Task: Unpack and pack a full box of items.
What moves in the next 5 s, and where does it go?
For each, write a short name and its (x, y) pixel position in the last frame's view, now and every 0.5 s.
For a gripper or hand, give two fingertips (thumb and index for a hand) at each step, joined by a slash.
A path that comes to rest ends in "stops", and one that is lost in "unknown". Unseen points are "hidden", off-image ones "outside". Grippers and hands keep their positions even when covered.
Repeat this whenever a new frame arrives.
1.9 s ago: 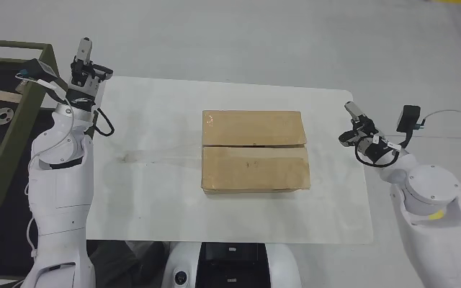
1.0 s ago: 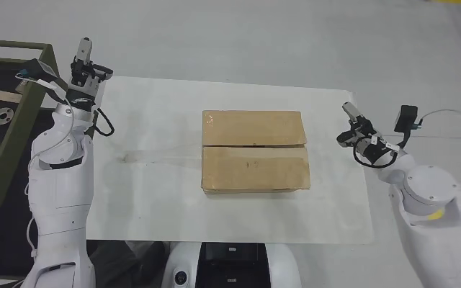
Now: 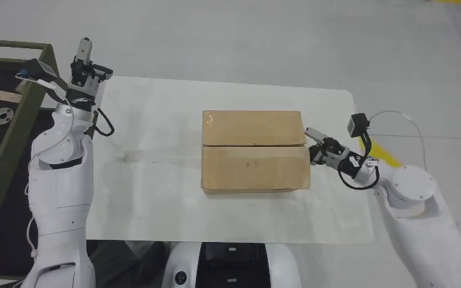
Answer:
robot's right gripper: (307, 128)/(306, 152) (307, 134)/(302, 155) (306, 159)/(297, 174) (310, 186)/(298, 192) (295, 214)/(289, 216) (279, 222)/(283, 227) (275, 214)/(285, 224) (278, 197)/(289, 211) (280, 200)/(284, 214) (306, 171)/(296, 189) (337, 140)/(320, 160)

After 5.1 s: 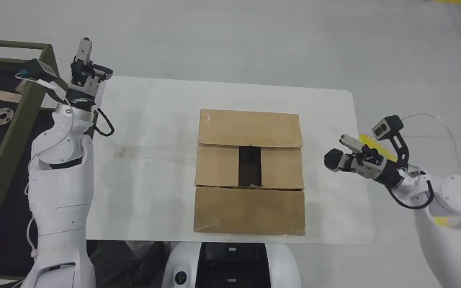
robot's left gripper: (104, 61)/(86, 40) (104, 61)/(86, 40) (104, 61)/(86, 40) (119, 65)/(100, 45) (172, 98)/(149, 86) (179, 105)/(158, 93) (189, 120)/(169, 108) (206, 153)/(190, 142) (211, 163)/(200, 150) (209, 148)/(200, 133) (211, 130)/(195, 111)
robot's right gripper: (344, 136)/(325, 157) (357, 133)/(332, 153) stops

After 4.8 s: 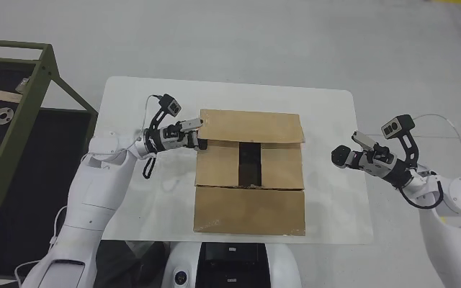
robot's left gripper: (210, 139)/(199, 121) (211, 115)/(191, 93) (212, 92)/(193, 66) (216, 80)/(210, 52) (219, 87)/(225, 63) (216, 89)/(228, 69) (213, 101)/(229, 82) (209, 77)/(214, 54) (189, 81)/(177, 60) (162, 99)/(145, 82) (148, 97)/(125, 79)

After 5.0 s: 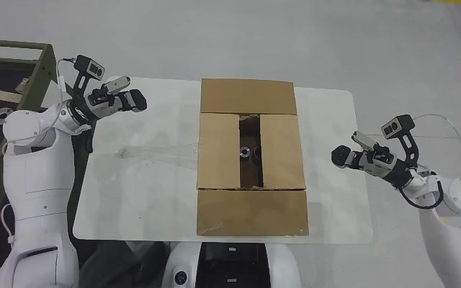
robot's right gripper: (357, 133)/(332, 153) (357, 133)/(332, 153) (357, 133)/(332, 153) (281, 142)/(284, 156) (241, 153)/(257, 164) (237, 155)/(253, 165) (229, 160)/(247, 170) (220, 162)/(235, 174) (222, 173)/(232, 177) (203, 182)/(219, 175) (190, 178)/(209, 169)

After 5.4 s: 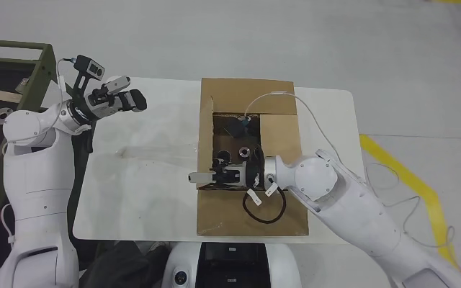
robot's left gripper: (148, 97)/(126, 79) (148, 86)/(117, 60) (164, 92)/(135, 64) (171, 105)/(158, 76) (170, 113)/(164, 87) (180, 119)/(182, 97) (189, 123)/(195, 103) (182, 110)/(178, 91) (194, 111)/(196, 94) (216, 113)/(229, 97) (218, 112)/(231, 96)
robot's right gripper: (190, 178)/(209, 169) (185, 179)/(202, 170) (170, 187)/(187, 176) (175, 183)/(189, 172) (214, 171)/(219, 164) (240, 175)/(236, 167) (246, 178)/(241, 170) (250, 176)/(243, 170) (270, 182)/(256, 174) (277, 200)/(258, 192) (277, 203)/(257, 194)

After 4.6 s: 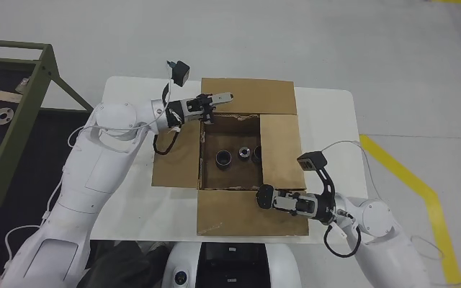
robot's left gripper: (218, 112)/(231, 96) (218, 112)/(231, 96) (238, 116)/(258, 99) (253, 129)/(280, 113) (260, 134)/(287, 120) (265, 126)/(288, 108) (276, 123)/(297, 105) (272, 119)/(289, 99) (246, 113)/(253, 91) (205, 104)/(204, 77) (175, 98)/(172, 69)
robot's right gripper: (277, 202)/(257, 194) (277, 202)/(257, 194) (282, 201)/(259, 195) (290, 204)/(265, 197) (290, 202)/(266, 195) (278, 200)/(260, 199) (270, 190)/(258, 192) (313, 189)/(288, 178) (340, 165)/(316, 162) (343, 150)/(321, 154) (343, 142)/(323, 150)

